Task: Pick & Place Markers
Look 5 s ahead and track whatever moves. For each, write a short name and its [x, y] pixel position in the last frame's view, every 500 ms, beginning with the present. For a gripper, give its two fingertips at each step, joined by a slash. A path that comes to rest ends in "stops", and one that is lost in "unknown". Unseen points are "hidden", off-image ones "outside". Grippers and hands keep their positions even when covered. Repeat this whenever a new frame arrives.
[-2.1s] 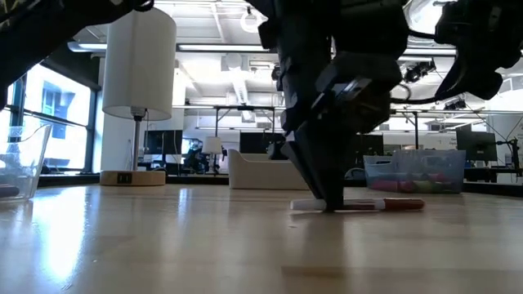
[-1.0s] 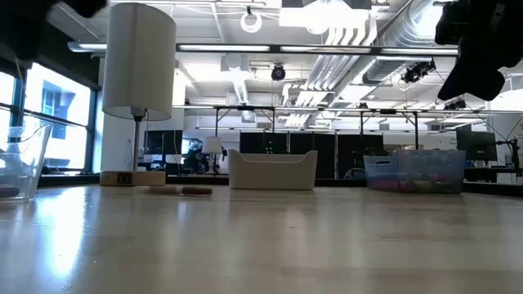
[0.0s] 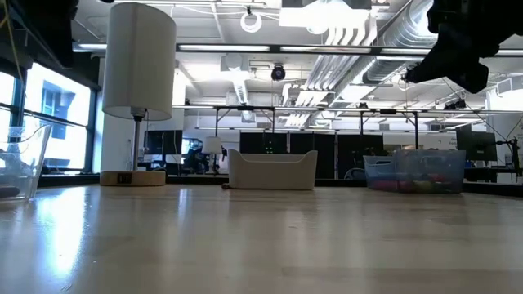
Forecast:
teal marker: hidden hidden hidden hidden hidden hidden [480, 177] [325, 100] [278, 125] hidden hidden
robot's left gripper: [67, 63]/[67, 63] [88, 47]/[88, 47] [76, 104]/[76, 104] [62, 103]/[62, 103] [35, 98]/[35, 98] [33, 97]/[33, 97] [92, 103]/[92, 103] [185, 96]/[185, 96] [221, 126]/[230, 118] [208, 182]/[223, 180] [211, 194]/[225, 194]
robot's right gripper: [412, 80]/[412, 80] [416, 82]/[416, 82] [432, 88]/[432, 88] outside outside outside [484, 192]/[488, 193] [288, 78]/[290, 80] [268, 116]/[269, 116] [266, 134]/[270, 134] [264, 133]/[269, 135]

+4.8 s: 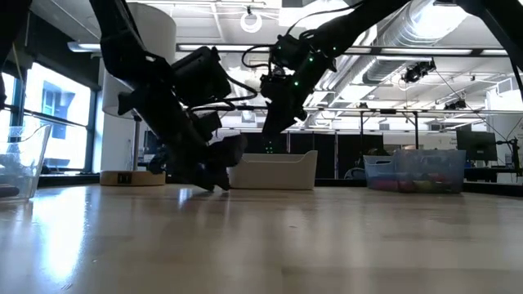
red and white marker: [230, 186] [230, 186] [229, 186] [228, 186] [228, 186] [226, 186] [223, 186] [221, 186] [207, 187] [193, 188] [183, 189]
robot's left gripper: [212, 192]/[227, 191] [209, 191]/[223, 193] [207, 190]/[221, 191] [203, 189]/[218, 189] [203, 186]/[218, 186] [210, 183]/[224, 183] [211, 191]/[213, 191] [204, 196]/[206, 196] [164, 197]/[168, 197] [162, 197]/[177, 193] [175, 192]/[190, 191]
robot's right gripper: [263, 133]/[268, 134] [264, 126]/[269, 129] [264, 119]/[268, 121] [264, 119]/[269, 121] [263, 118]/[268, 120] [262, 117]/[266, 119] [262, 117]/[267, 120] [263, 118]/[268, 120] [264, 119]/[270, 122] [273, 125]/[277, 128] [277, 128]/[282, 131]

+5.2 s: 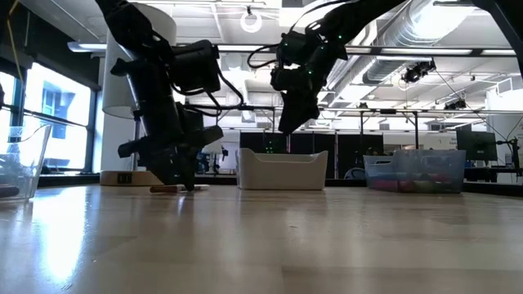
red and white marker: [179, 189] [179, 189] [160, 151] [52, 80] hidden hidden hidden hidden hidden hidden hidden
robot's left gripper: [170, 200]/[185, 200] [167, 206]/[169, 206] [160, 157]/[162, 157] [61, 88]/[64, 87] outside outside [42, 67]/[47, 62] [179, 104]/[179, 104] [185, 113]/[185, 113] [198, 112]/[198, 112] [200, 110]/[200, 110]
robot's right gripper: [279, 128]/[283, 132] [278, 119]/[282, 124] [280, 78]/[284, 85] [273, 61]/[278, 69] [260, 38]/[268, 48] [274, 37]/[280, 47] [310, 107]/[311, 108] [315, 111]/[315, 111] [380, 73]/[380, 73] [414, 59]/[414, 59] [418, 52]/[418, 52]

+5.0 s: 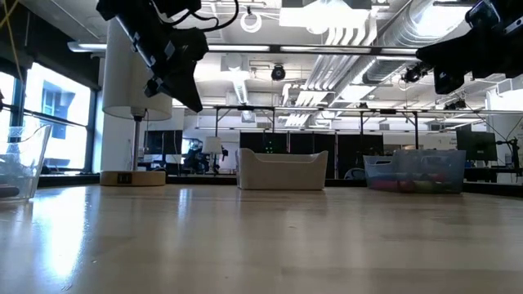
robot's left gripper: [200, 110]/[200, 110] [208, 102]/[208, 102] [202, 83]/[202, 83] [153, 70]/[153, 70] [118, 55]/[118, 55] [115, 64]/[115, 64] stops
robot's right gripper: [418, 52]/[418, 52] [415, 68]/[415, 68] stops

